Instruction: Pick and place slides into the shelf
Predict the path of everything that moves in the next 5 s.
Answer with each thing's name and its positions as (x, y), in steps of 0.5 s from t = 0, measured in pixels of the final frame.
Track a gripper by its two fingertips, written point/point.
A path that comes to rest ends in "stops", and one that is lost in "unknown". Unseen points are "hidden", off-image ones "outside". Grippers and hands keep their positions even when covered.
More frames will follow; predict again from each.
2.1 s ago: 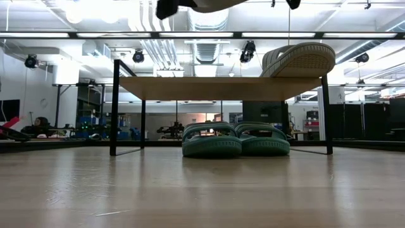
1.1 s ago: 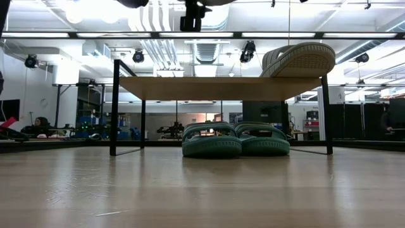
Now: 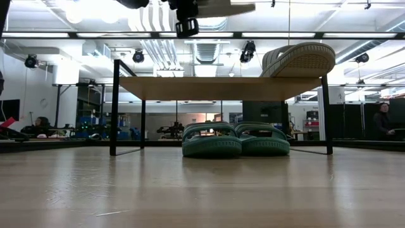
beige slide sandal: (215, 6) (218, 8) (221, 10) (225, 11) (226, 21) (227, 19) (228, 19) (228, 18) (231, 15) (236, 12) (241, 8)
robot's left gripper: (195, 12)/(195, 13) (213, 20)/(214, 21) (226, 16)/(227, 17) (214, 17)/(215, 17) (214, 30)/(215, 31) (216, 27)/(217, 28) (216, 27)/(217, 27) (217, 26)/(218, 27) (219, 24)/(220, 24) (224, 20)/(225, 21) (222, 16)/(225, 18)
robot's right gripper: outside outside outside outside outside outside (249, 4)/outside (243, 12)/outside (250, 20)/(244, 9) (248, 17)/(244, 9) (250, 15)/(249, 13)

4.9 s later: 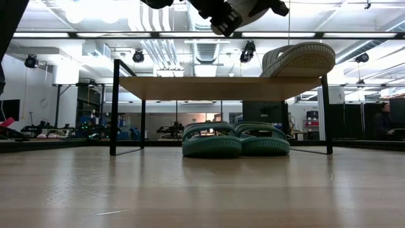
beige slide sandal: (239, 10) (250, 4) (258, 0) (254, 1) (246, 7) (240, 11) (236, 14) (237, 13) (238, 12) (233, 15) (224, 30)
robot's left gripper: (223, 18)/(225, 20) (228, 1)/(234, 2) outside outside outside outside outside outside/(226, 0) outside outside (214, 20)/(214, 20)
robot's right gripper: (249, 17)/(247, 14) (258, 5)/(257, 3) outside outside (249, 10)/(247, 9) (244, 21)/(243, 20) (245, 25)/(243, 24) (244, 21)/(242, 20) (244, 20)/(242, 18) (249, 18)/(248, 15) outside

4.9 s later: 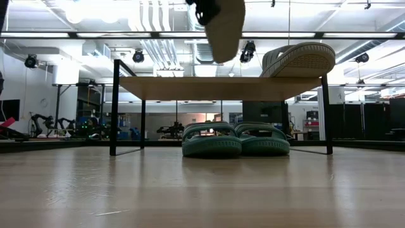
beige slide sandal: (225, 24) (223, 54) (228, 56) (234, 58) (240, 60) (243, 58) (246, 56) (248, 54) stops
robot's left gripper: (217, 13)/(217, 13) (219, 38)/(219, 38) (224, 30)/(224, 30) (225, 32)/(225, 32) (232, 51)/(232, 51) (237, 46)/(237, 46) (238, 43)/(238, 43) (239, 44)/(239, 44) (246, 43)/(248, 53) (239, 26)/(245, 41) (243, 24)/(249, 39)
robot's right gripper: outside outside outside outside/(270, 1) (267, 3)/(269, 4) stops

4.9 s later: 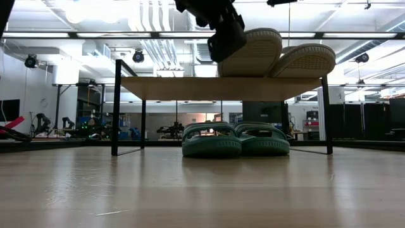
robot's left gripper: (241, 26)/(246, 41) (248, 26)/(253, 42) (252, 22)/(257, 35) outside/(243, 6) outside outside outside outside outside outside outside
robot's right gripper: (266, 6)/(268, 6) (266, 10)/(268, 11) (265, 14)/(267, 14) (267, 8)/(268, 10) outside outside outside outside outside outside outside

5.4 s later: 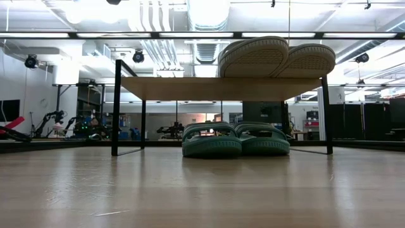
robot's right gripper: outside outside outside (259, 96)/(244, 63) (227, 109)/(216, 80) (191, 114)/(181, 86) (183, 131)/(174, 105) (215, 140)/(202, 116) (216, 144)/(205, 122) (214, 150)/(205, 132) (212, 148)/(212, 147)

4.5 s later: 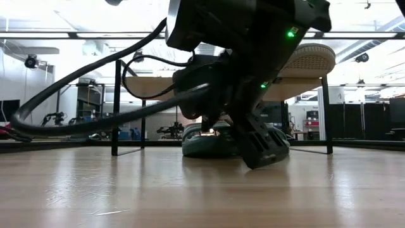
green slide sandal: (211, 141) (211, 137) (211, 133) (214, 120) (220, 101) (225, 82) (214, 22) hidden hidden hidden hidden
robot's right gripper: (214, 150)/(205, 132) (212, 148)/(212, 147) (218, 129)/(217, 128) (258, 114)/(257, 113) (263, 71)/(262, 70) (264, 21)/(263, 20) outside outside outside outside outside

